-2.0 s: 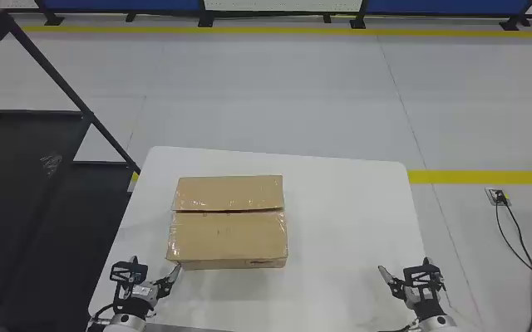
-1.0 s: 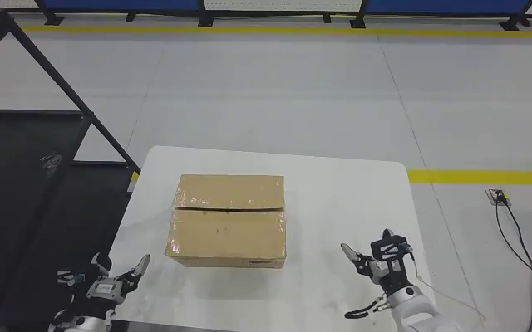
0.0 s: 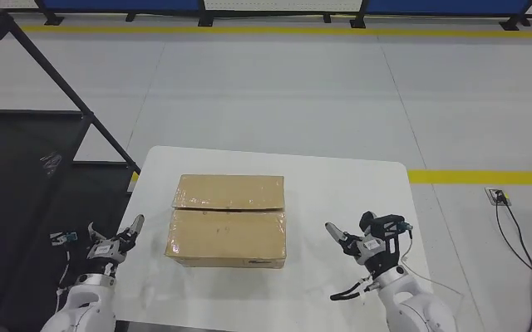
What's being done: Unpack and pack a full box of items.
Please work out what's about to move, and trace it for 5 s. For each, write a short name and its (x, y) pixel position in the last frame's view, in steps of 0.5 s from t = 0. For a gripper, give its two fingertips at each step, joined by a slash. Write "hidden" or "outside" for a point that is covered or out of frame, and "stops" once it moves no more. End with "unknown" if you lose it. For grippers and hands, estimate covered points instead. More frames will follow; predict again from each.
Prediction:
cardboard box: (228, 221) (228, 221) (231, 220) (238, 220) (245, 219) (250, 218) (253, 218) stops
robot's left gripper: (96, 225)/(144, 216) (109, 253)/(156, 253) (128, 241)/(174, 238) (138, 228)/(182, 225) (148, 220)/(192, 218) (162, 212)/(206, 212) (152, 221)/(197, 220) (132, 236)/(176, 237) (124, 241)/(166, 242) (131, 238)/(149, 232) (131, 237)/(147, 230)
robot's right gripper: (324, 226)/(366, 215) (325, 223)/(363, 214) (322, 220)/(359, 211) (330, 225)/(366, 217) (332, 228)/(368, 221) (338, 229)/(373, 223) (332, 231)/(366, 223) (324, 217)/(337, 210) (321, 218)/(330, 211) (320, 207)/(318, 207) (331, 215)/(314, 211)

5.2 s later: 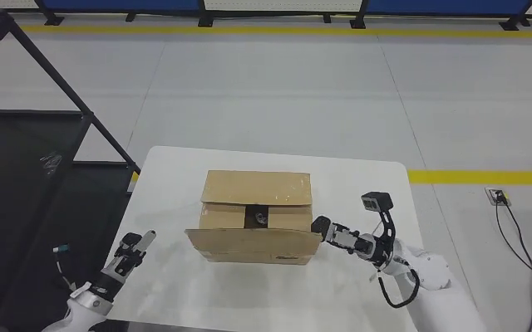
robot's left gripper: (137, 237)/(153, 233) (156, 245)/(180, 256) (172, 258)/(204, 274) (174, 257)/(206, 273) stops
robot's right gripper: (336, 236)/(312, 225) (309, 290)/(301, 265) (300, 280)/(294, 260) (319, 217)/(301, 221) (308, 187)/(298, 212) (313, 148)/(303, 175) (295, 126)/(304, 148) (295, 126)/(304, 148) (296, 126)/(309, 151) (293, 138)/(306, 162) (292, 144)/(305, 168)

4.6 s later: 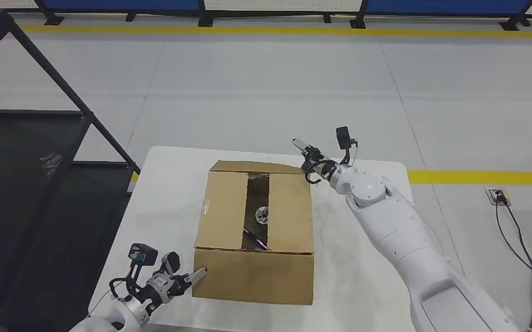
robot's left gripper: (174, 255)/(207, 271) (171, 255)/(203, 269) (149, 244)/(176, 253) (143, 244)/(169, 251) (149, 245)/(178, 258) (165, 241)/(201, 260) (165, 227)/(205, 238) (143, 224)/(179, 224) (122, 231)/(156, 224) (122, 239)/(157, 230) (118, 234)/(154, 226)
robot's right gripper: (294, 139)/(306, 164) (294, 141)/(306, 165) (257, 147)/(270, 164) (227, 187)/(252, 200) (226, 173)/(238, 196) (219, 159)/(223, 186) (207, 157)/(208, 185) (209, 163)/(211, 187) (232, 160)/(225, 180) (249, 162)/(240, 177) (255, 164)/(246, 178)

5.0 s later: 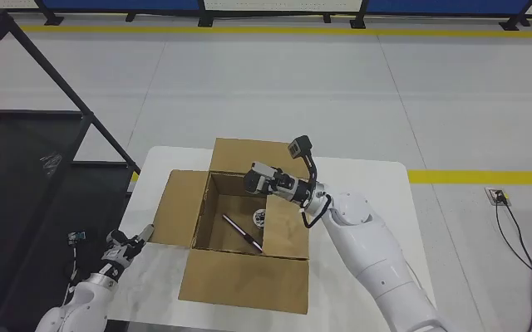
robot's left gripper: (118, 234)/(154, 226) (108, 209)/(145, 215) (188, 209)/(218, 224) (231, 220)/(265, 236) (245, 224)/(275, 233) (266, 227)/(290, 222) (277, 214)/(303, 218) (313, 217)/(344, 231) (326, 226)/(363, 238) (326, 233)/(365, 243) (325, 213)/(361, 220)
robot's right gripper: (255, 164)/(246, 178) (257, 184)/(249, 187) (303, 201)/(292, 194) (328, 208)/(315, 202) (331, 205)/(314, 198) (380, 212)/(353, 202) (386, 213)/(358, 202) (434, 225)/(397, 207) (475, 243)/(433, 222) (480, 234)/(438, 217) (464, 230)/(431, 209)

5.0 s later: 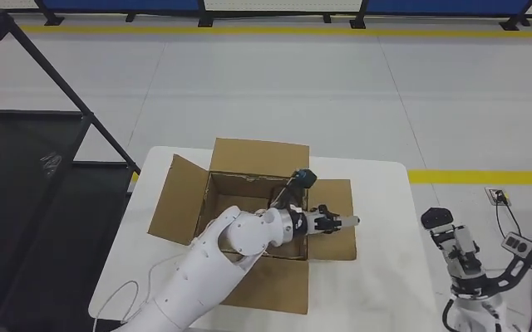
round metal part: (262, 217) (262, 217) (262, 217) (262, 217) (262, 217) (262, 217) (258, 216) (250, 207) (293, 200) (358, 200) (372, 210)
robot's left gripper: (325, 213)/(361, 220) (238, 185)/(261, 188) (141, 220)/(144, 218) (141, 220)/(144, 218) (135, 219)/(131, 211) stops
robot's right gripper: (464, 230)/(431, 209) (339, 214)/(355, 184) (243, 224)/(272, 190) (243, 225)/(272, 191) (236, 228)/(272, 200) (245, 229)/(280, 205) (253, 224)/(270, 213) (236, 213)/(250, 202) (268, 198)/(287, 190) (354, 198)/(375, 202) (378, 216)/(396, 222)

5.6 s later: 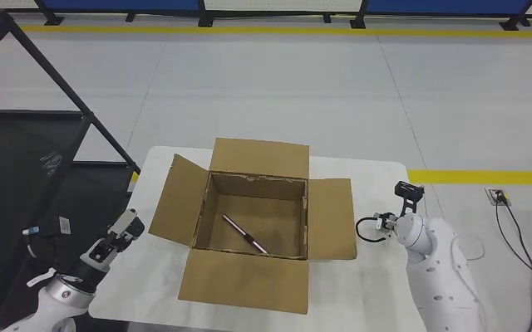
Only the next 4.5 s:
robot's left gripper: (135, 219)/(131, 211) (135, 219)/(131, 211) (118, 221)/(106, 211) (108, 222)/(89, 213) stops
robot's right gripper: (373, 214)/(406, 227) (360, 175)/(411, 191) (244, 193)/(288, 170) (223, 230)/(260, 200) (226, 246)/(261, 217) (231, 253)/(258, 231) (239, 245)/(257, 232) (244, 242)/(256, 234) (246, 235)/(253, 231) (241, 228)/(243, 227)

